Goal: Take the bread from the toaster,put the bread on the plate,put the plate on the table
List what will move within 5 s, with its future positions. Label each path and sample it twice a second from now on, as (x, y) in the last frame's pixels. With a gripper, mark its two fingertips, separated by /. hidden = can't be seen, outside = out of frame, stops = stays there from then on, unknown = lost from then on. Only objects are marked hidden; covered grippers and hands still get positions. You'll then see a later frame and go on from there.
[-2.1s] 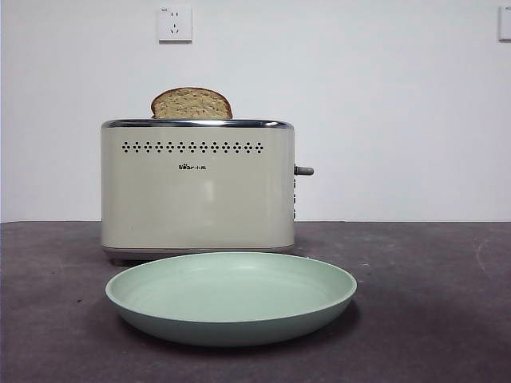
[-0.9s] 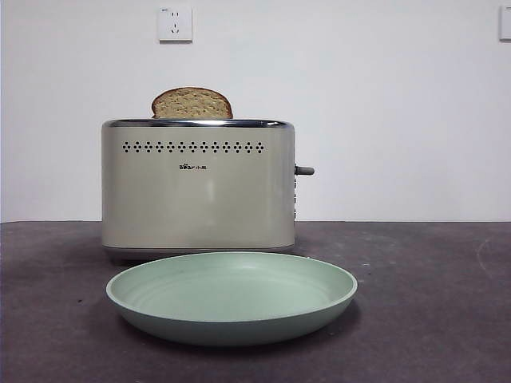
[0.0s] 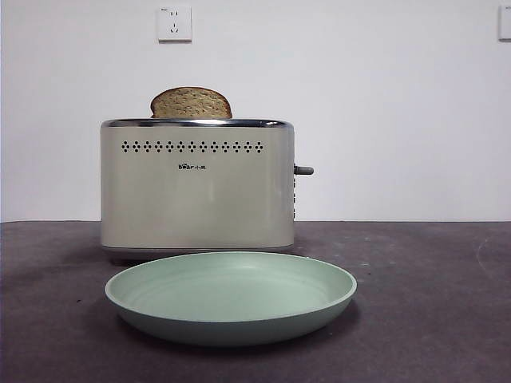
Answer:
slice of bread: (192, 137) (192, 137) (192, 137) (193, 124) (199, 44) hidden hidden hidden hidden hidden hidden
pale green plate: (232, 298) (232, 298) (232, 298) (232, 298) (232, 298) (232, 298) (232, 298) (232, 298) (231, 298) (230, 297) (233, 275)
left gripper: outside (206, 57)/(185, 61) (207, 96)/(191, 95) (194, 102)/(189, 99) (192, 10)/(188, 8) outside outside outside outside outside outside
right gripper: outside outside outside outside outside (414, 16)/(443, 25) (364, 102)/(402, 135) (342, 193)/(384, 221) (316, 264)/(357, 289) (323, 280)/(337, 284) (330, 256)/(338, 257)

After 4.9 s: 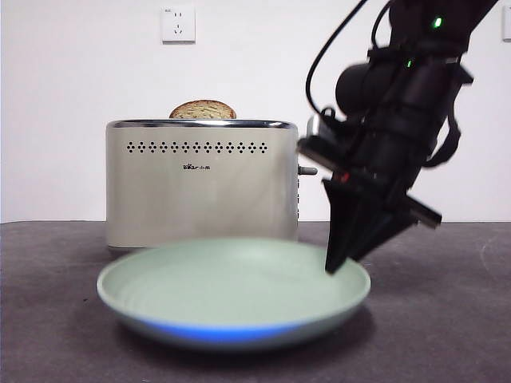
slice of bread: hidden hidden (267, 26) (284, 80) (289, 118) (296, 134) (299, 178) (290, 252) (275, 287) (269, 293) (269, 293)
pale green plate: (233, 293) (233, 149) (273, 131) (284, 133) (286, 136) (296, 140) (300, 183) (288, 257) (272, 292) (264, 298) (264, 298)
left gripper: outside outside outside (272, 77)/(257, 88) (281, 70)/(240, 97) (253, 31)/(202, 29) outside outside outside outside outside
right gripper: (331, 271)/(339, 272) (330, 151)/(338, 153) (366, 128)/(374, 131) (376, 122)/(383, 127) (377, 123)/(385, 127) (384, 129)/(392, 132) (385, 167)/(393, 169) (373, 234)/(382, 236) (359, 271)/(367, 273) (341, 267)/(383, 283) (349, 180)/(395, 198)

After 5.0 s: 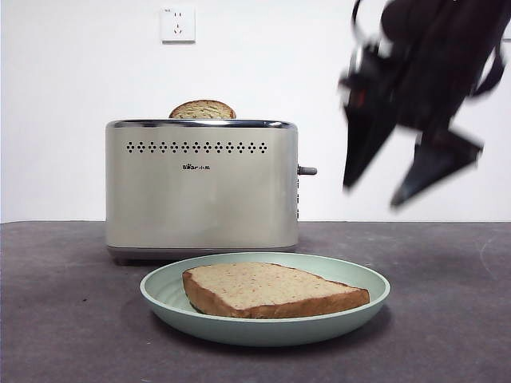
right gripper: (347, 188)/(394, 206) (391, 0)/(420, 20) outside outside outside outside outside outside outside outside outside

